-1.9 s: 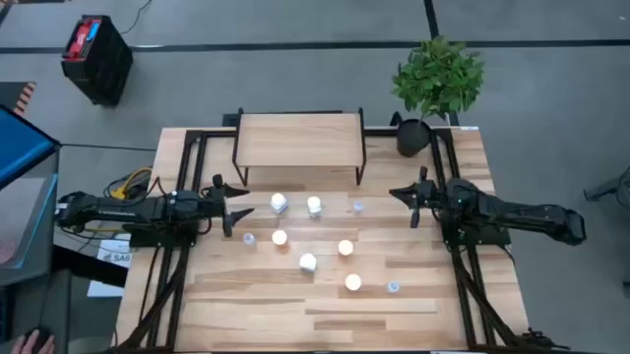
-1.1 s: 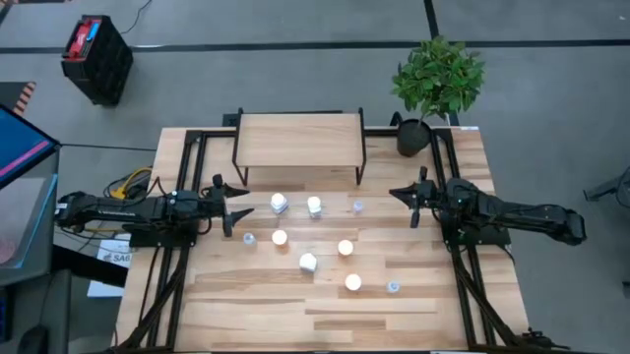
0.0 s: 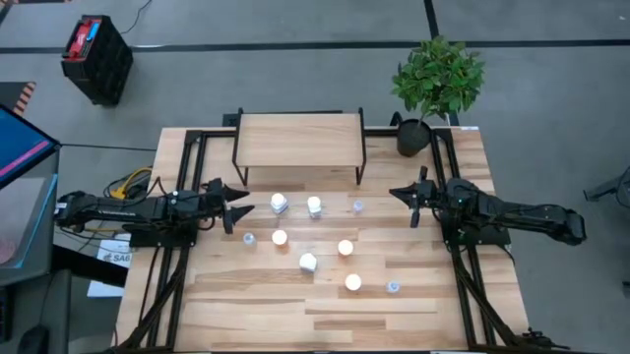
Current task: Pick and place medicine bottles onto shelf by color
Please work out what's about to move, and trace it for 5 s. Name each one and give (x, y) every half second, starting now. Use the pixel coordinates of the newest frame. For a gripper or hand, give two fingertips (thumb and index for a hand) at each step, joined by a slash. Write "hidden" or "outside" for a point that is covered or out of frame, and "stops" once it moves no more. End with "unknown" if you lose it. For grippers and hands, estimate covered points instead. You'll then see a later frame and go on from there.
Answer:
robot's left gripper: (250, 194)/(255, 207) (248, 189)/(254, 200) (245, 180)/(252, 189) stops
robot's right gripper: (389, 191)/(389, 190) (389, 191)/(389, 190) (395, 189)/(395, 187) (405, 200)/(402, 184) (414, 201)/(409, 186) (385, 184)/(386, 172) (367, 177)/(369, 167) (354, 180)/(357, 171) stops

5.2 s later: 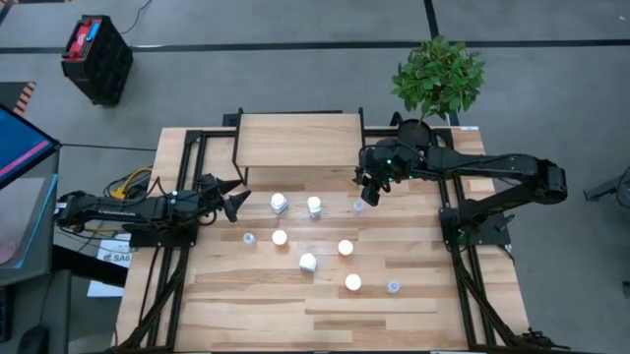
robot's right gripper: (351, 179)/(354, 171) (353, 182)/(356, 174) (364, 202)/(365, 193) (359, 210)/(359, 200) (353, 213)/(355, 197) (352, 215)/(354, 199) (356, 215)/(358, 199) (356, 215)/(358, 199) (356, 211)/(357, 202) (347, 210)/(348, 201) (325, 170)/(326, 161)

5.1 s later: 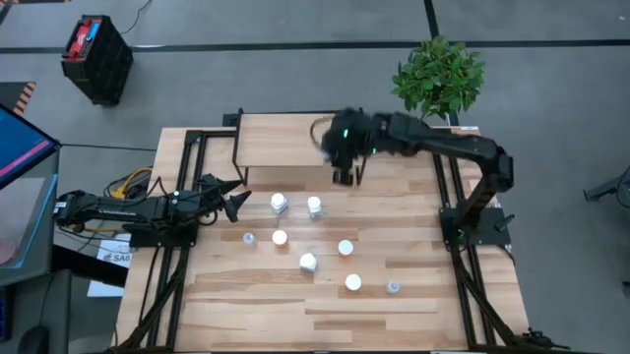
robot's left gripper: (243, 182)/(252, 192) (243, 182)/(252, 192) (243, 182)/(252, 192) (243, 182)/(252, 192) (243, 182)/(252, 192) (243, 182)/(252, 192) (244, 183)/(252, 193) (250, 192)/(253, 207) (253, 211)/(253, 228) (246, 214)/(245, 231) (246, 214)/(246, 231)
robot's right gripper: (324, 155)/(326, 146) (335, 123)/(338, 116) (337, 127)/(340, 120) (337, 128)/(341, 118) (335, 125)/(339, 113) (347, 133)/(350, 120) (368, 184)/(369, 170) (398, 221)/(399, 206) (401, 249)/(407, 235) (398, 286)/(403, 270) (395, 293)/(397, 276)

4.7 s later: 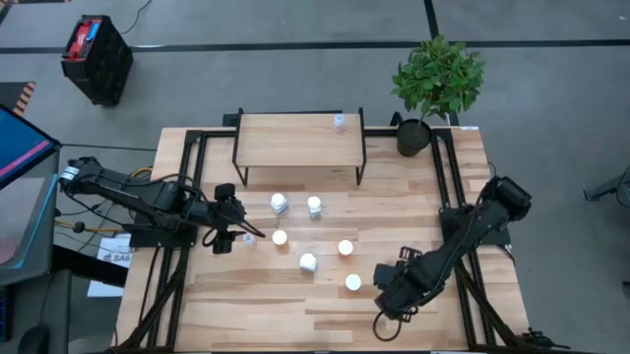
robot's right gripper: (396, 292)/(399, 276) (395, 294)/(397, 278) (394, 290)/(396, 275) (391, 292)/(393, 276) (394, 290)/(396, 278) (385, 280)/(385, 270) (343, 203)/(343, 194) (342, 150)/(343, 141) (339, 149)/(340, 140) (339, 144)/(340, 135) (338, 145)/(340, 131)

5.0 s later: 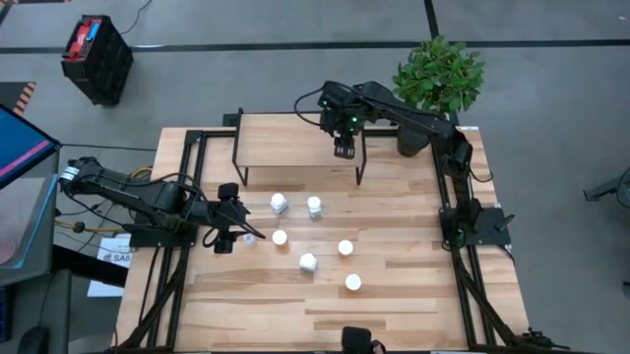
white medicine bottle: (280, 205) (280, 205) (280, 205) (280, 205) (280, 205) hidden hidden hidden (277, 197) (271, 167) (264, 136)
robot's left gripper: (250, 214)/(248, 231) (250, 214)/(248, 231) (249, 214)/(249, 231) (249, 214)/(249, 231) (268, 200)/(273, 215) (275, 189)/(282, 203) (273, 192)/(281, 205) (276, 194)/(281, 203) (278, 191)/(281, 200) (269, 136)/(271, 147) (259, 118)/(260, 127)
robot's right gripper: (338, 145)/(340, 131) (341, 138)/(344, 124) (340, 162)/(344, 148) (365, 194)/(368, 177) (382, 207)/(386, 191) stops

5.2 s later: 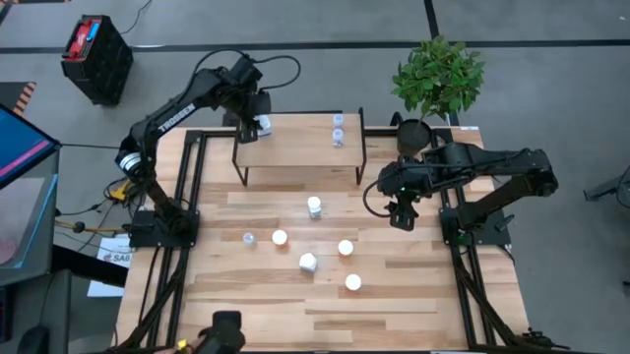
hand on the left: (217, 346)/(205, 335) (219, 338)/(208, 324) (219, 338)/(208, 324) (233, 344)/(224, 332) (239, 349)/(230, 340) (236, 350)/(226, 341) (215, 352)/(205, 346) outside outside outside outside
robot's left gripper: (260, 118)/(261, 127) (264, 107)/(265, 120) (263, 106)/(264, 121) (281, 110)/(281, 126) (280, 118)/(279, 134) (272, 122)/(271, 137) (256, 117)/(258, 134) (256, 96)/(267, 107) (254, 94)/(267, 105) (261, 99)/(276, 111) (258, 100)/(276, 110)

